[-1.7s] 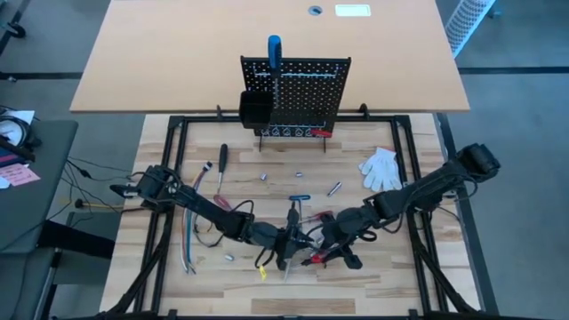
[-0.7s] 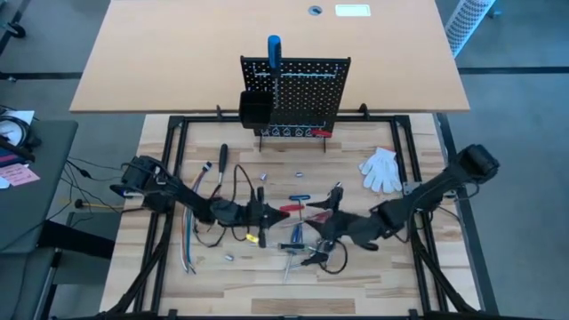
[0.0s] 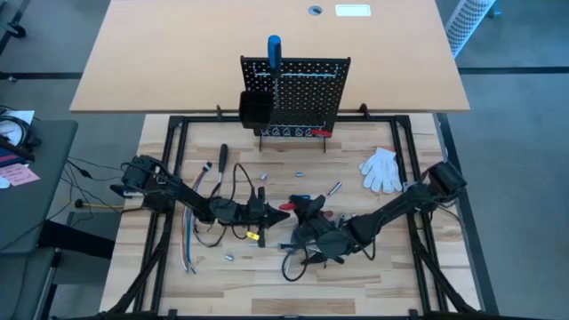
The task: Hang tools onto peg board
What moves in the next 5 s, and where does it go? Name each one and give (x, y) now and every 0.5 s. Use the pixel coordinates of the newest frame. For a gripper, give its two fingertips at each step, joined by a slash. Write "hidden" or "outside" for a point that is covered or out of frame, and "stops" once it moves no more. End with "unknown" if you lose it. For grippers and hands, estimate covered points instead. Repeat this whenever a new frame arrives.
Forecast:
red T-handle hex key: (290, 208) (297, 173) (303, 139) (312, 118) (311, 121) (312, 122) (313, 123) (312, 127) (310, 131) stops
robot's left gripper: (290, 215)/(290, 215) (287, 208)/(288, 212) (275, 197)/(278, 205) (275, 197)/(278, 205) (275, 197)/(278, 205) (275, 197)/(278, 205) (275, 197)/(278, 205) (275, 197)/(278, 205) (275, 197)/(278, 205) (275, 206)/(277, 215) (255, 219)/(257, 228)
robot's right gripper: (291, 201)/(292, 196) (296, 189)/(297, 186) (311, 134)/(312, 131) (320, 114)/(322, 110) (320, 118)/(321, 114) (317, 122)/(319, 114) (317, 124)/(319, 117) (318, 118)/(320, 114) (318, 119)/(318, 118) (314, 138)/(316, 134) (324, 202)/(323, 195)

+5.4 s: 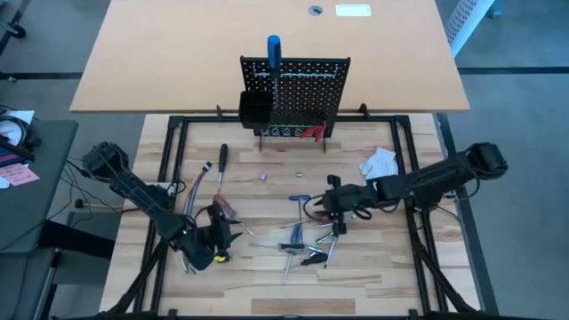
translucent red screwdriver: (231, 212) (231, 212) (235, 213) (243, 214) (250, 214) (252, 214) (252, 214) (260, 212) (260, 213) stops
robot's left gripper: (242, 223)/(243, 232) (244, 229)/(243, 238) (251, 222)/(250, 230) (257, 223)/(257, 224) (271, 216)/(271, 216) (271, 216)/(271, 216) (272, 215)/(272, 216) (251, 204)/(250, 215) (243, 206)/(242, 216) (244, 211)/(243, 217) (245, 212)/(244, 218)
robot's right gripper: (315, 213)/(314, 206) (317, 224)/(315, 217) (315, 224)/(314, 217) (313, 226)/(312, 219) (286, 229)/(286, 221) (273, 222)/(272, 214) (273, 217)/(273, 216) (283, 210)/(283, 209) (286, 213)/(286, 212) (286, 214)/(286, 210) (283, 217)/(282, 209)

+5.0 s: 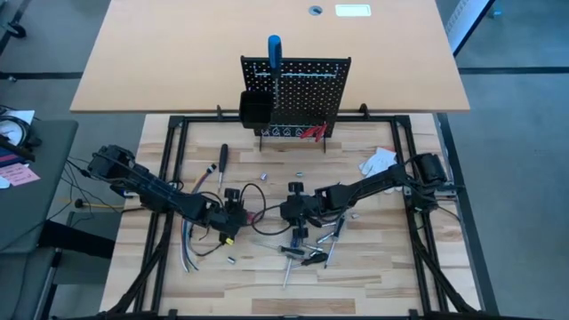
translucent red screwdriver: (259, 216) (259, 214) (260, 210) (264, 188) (275, 133) (290, 68) (288, 55) (287, 58) (290, 53) (290, 62) (288, 67)
robot's left gripper: (245, 212)/(244, 218) (246, 210)/(245, 216) (243, 204)/(243, 214) (233, 196)/(237, 207) (243, 205)/(247, 217) (250, 210)/(254, 222) stops
robot's right gripper: (283, 217)/(282, 209) (283, 220)/(283, 212) (283, 214)/(283, 213) (285, 201)/(286, 200) (301, 143)/(301, 142) (287, 103)/(287, 102) (284, 89)/(285, 88) (284, 88)/(284, 87) (286, 86)/(286, 85) (281, 91)/(282, 90) (276, 102)/(281, 99)

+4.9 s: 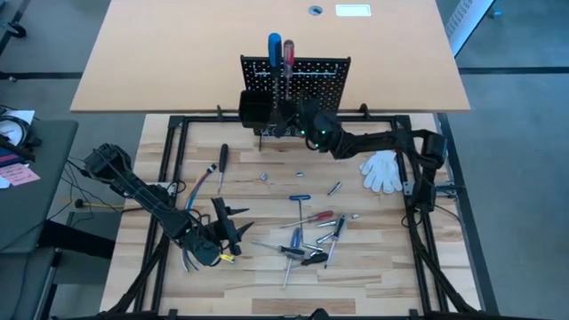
grey and black screwdriver: (282, 248) (282, 248) (282, 248) (282, 248) (282, 248) (283, 249) (295, 240) (318, 181) (321, 165) stops
robot's left gripper: (250, 210)/(254, 222) (250, 211)/(254, 223) (250, 211)/(254, 223) (250, 211)/(254, 223) (259, 236)/(258, 249) (265, 242)/(263, 252) (270, 241)/(270, 242) (293, 181)/(294, 181) (306, 143)/(306, 144) (307, 188)/(307, 189) (312, 184)/(314, 191)
robot's right gripper: (277, 101)/(280, 99) (275, 118)/(282, 110) (282, 142)/(286, 133) (283, 180)/(283, 170) (306, 246)/(303, 235) (309, 255)/(307, 244) (320, 254)/(318, 243) (333, 249)/(333, 237) (336, 252)/(335, 241) (338, 235)/(340, 223) (338, 225)/(342, 208)

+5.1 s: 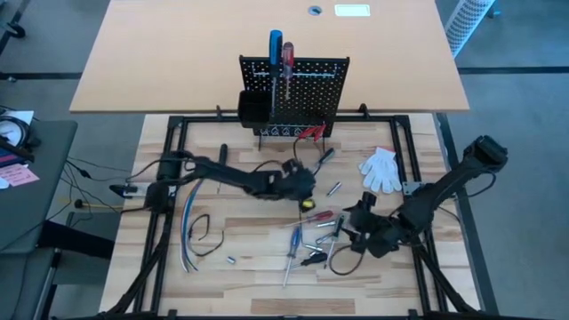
grey and black screwdriver: (318, 164) (319, 164) (324, 172) (330, 182) (335, 166) (322, 124) (308, 90) (309, 92) (310, 97) (308, 112) (308, 146)
long silver socket: (334, 188) (334, 188) (334, 188) (335, 194) (336, 205) (336, 210) stops
robot's left gripper: (312, 178)/(315, 185) (308, 169)/(311, 174) (309, 179)/(309, 179) (316, 188)/(316, 188) (323, 179)/(323, 179) (308, 139)/(308, 139) (300, 102)/(300, 102) (305, 114)/(305, 114) (306, 121)/(306, 121) (296, 127)/(296, 127) (291, 157)/(291, 157)
robot's right gripper: (340, 228)/(344, 211) (348, 238)/(351, 219) (347, 238)/(350, 219) (350, 243)/(352, 224) (353, 247)/(354, 228) (350, 242)/(352, 223) (349, 241)/(352, 222) (349, 241)/(352, 222) (349, 241)/(352, 222) (349, 242)/(352, 223) (345, 229)/(351, 211)

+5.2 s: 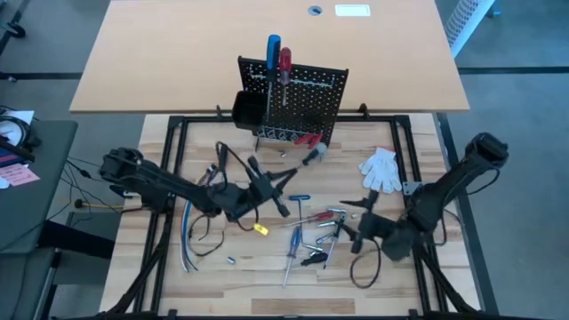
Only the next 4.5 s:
grey and black screwdriver: (309, 159) (311, 165) (313, 166) (308, 150) (299, 108) (298, 77) stops
robot's left gripper: (296, 169)/(296, 169) (299, 175)/(299, 175) (299, 176)/(299, 176) (298, 176)/(299, 178) (271, 167)/(277, 177) (256, 163)/(263, 172) (256, 163)/(263, 172) (256, 164)/(263, 173) (242, 166)/(250, 174) (220, 155)/(228, 162)
robot's right gripper: (333, 221)/(339, 202) (335, 180)/(340, 158) (318, 173)/(319, 150) (305, 166)/(305, 156) (291, 104)/(294, 96) (291, 72)/(295, 65) (293, 66)/(298, 59) (291, 68)/(300, 55) (323, 94)/(329, 78) (334, 166)/(335, 151)

